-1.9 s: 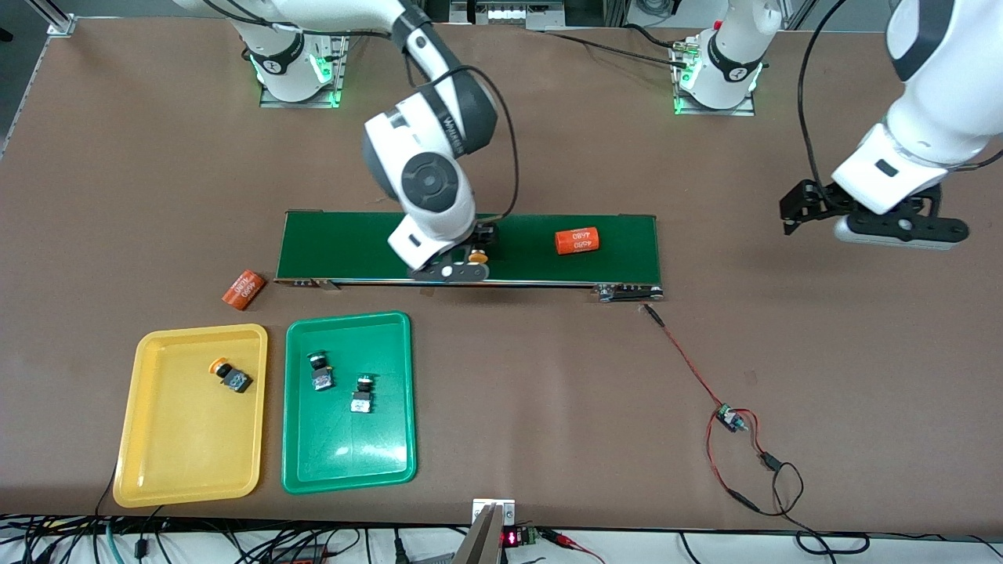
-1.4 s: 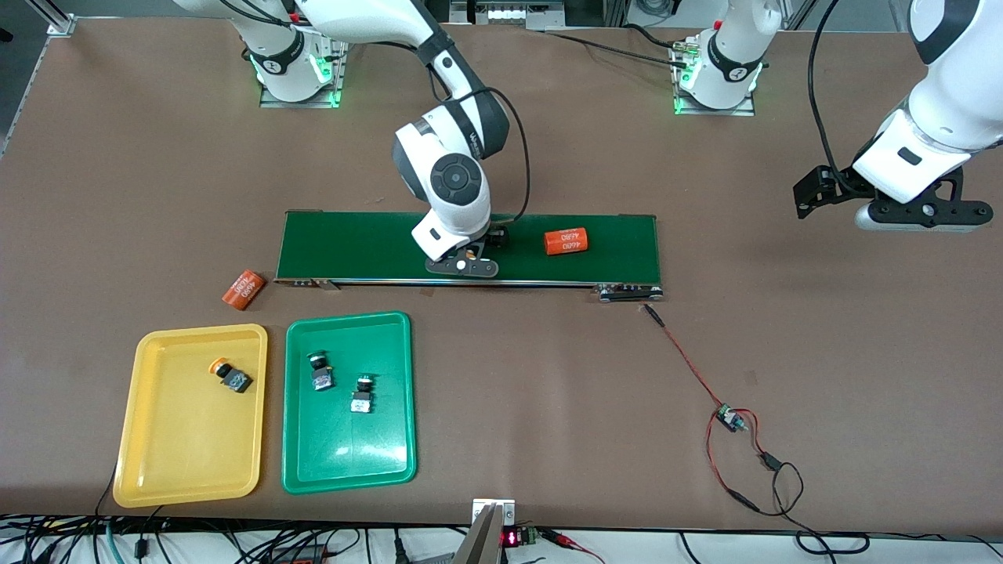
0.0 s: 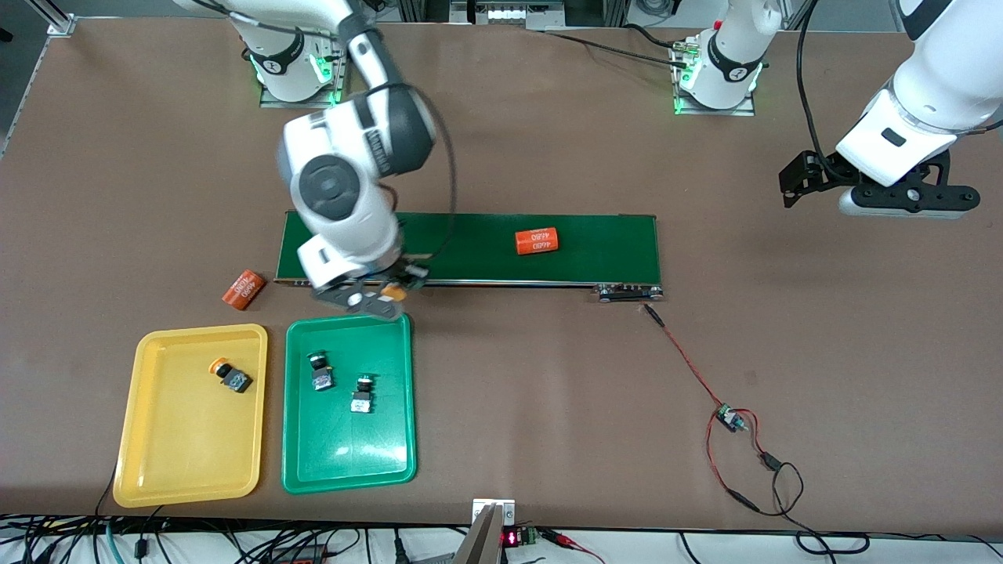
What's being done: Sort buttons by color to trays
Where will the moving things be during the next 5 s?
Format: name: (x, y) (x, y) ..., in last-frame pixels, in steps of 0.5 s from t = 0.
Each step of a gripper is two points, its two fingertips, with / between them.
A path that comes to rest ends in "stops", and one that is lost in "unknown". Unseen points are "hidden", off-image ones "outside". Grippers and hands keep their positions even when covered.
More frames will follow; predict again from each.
yellow-capped push button: (395, 282) (283, 328) (200, 354) (182, 365) (182, 370) stops
orange cylinder: (536, 241) (526, 241) (516, 241) (506, 241) (495, 241) (485, 241) (476, 240) (466, 240) (456, 240) (447, 240) (438, 240)
robot's right gripper: (383, 281)/(403, 286) (270, 326)/(291, 326) (194, 360)/(216, 357) (148, 388)/(170, 384) (164, 386)/(185, 382) (173, 374)/(208, 370) (130, 351)/(178, 342) (127, 304)/(182, 294) (98, 259)/(159, 252) (41, 235)/(100, 235) (42, 216)/(104, 218)

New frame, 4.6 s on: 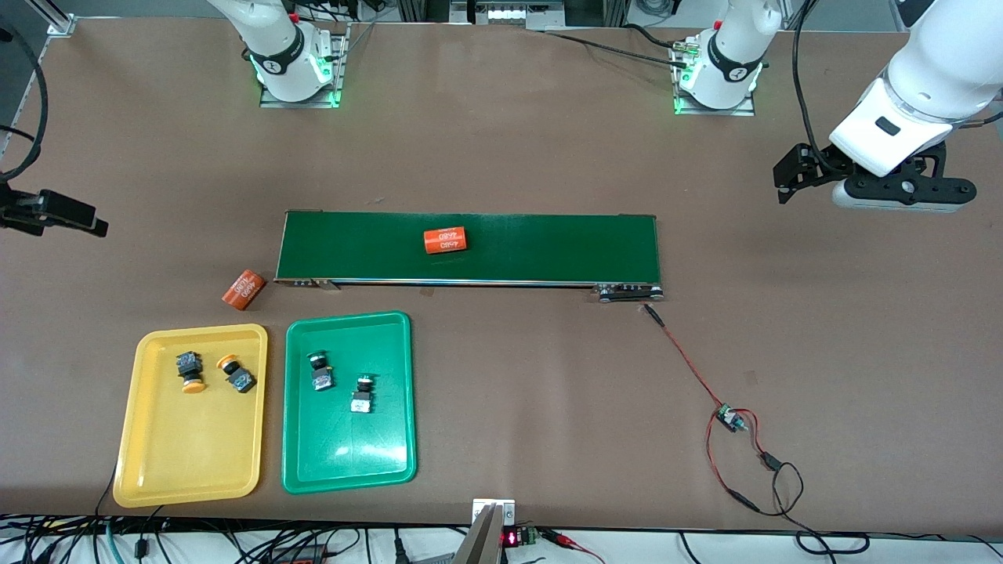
orange cylinder: (445, 240) (436, 240) (427, 240) (417, 240) (408, 240) (397, 240) (387, 239) (377, 238) (367, 238) (358, 238) (347, 238)
robot's right gripper: (44, 230)/(102, 231) (44, 216)/(105, 218) (48, 214)/(109, 216) (62, 189)/(124, 189) (60, 186)/(122, 186) (60, 186)/(123, 186) (60, 186)/(123, 186) (61, 186)/(123, 185) (67, 173)/(129, 173) (59, 184)/(122, 184) (60, 185)/(123, 185)

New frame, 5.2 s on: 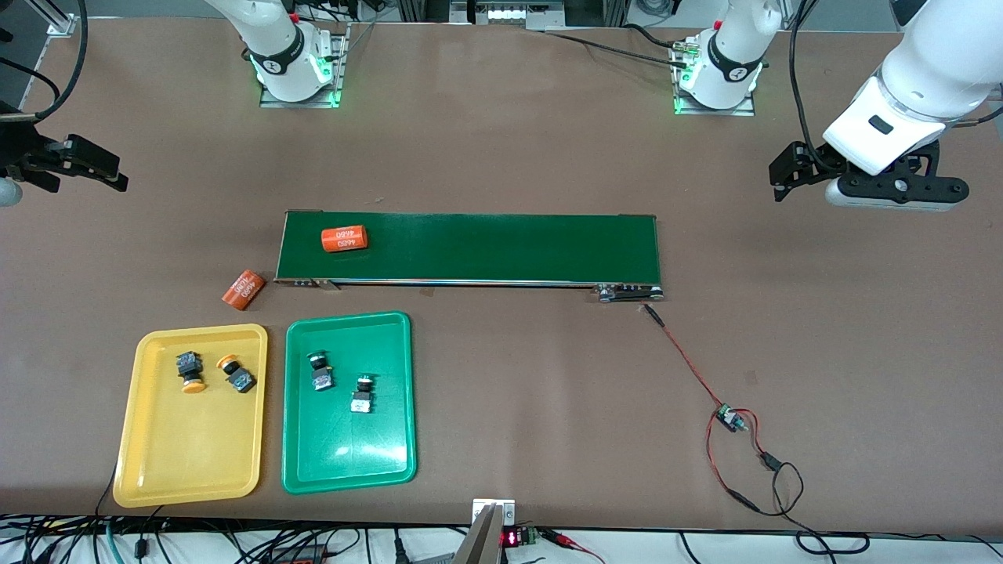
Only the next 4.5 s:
orange cylinder: (343, 238) (334, 238) (324, 238) (313, 238) (304, 237) (294, 237) (282, 238) (262, 253) (247, 250) (234, 242)

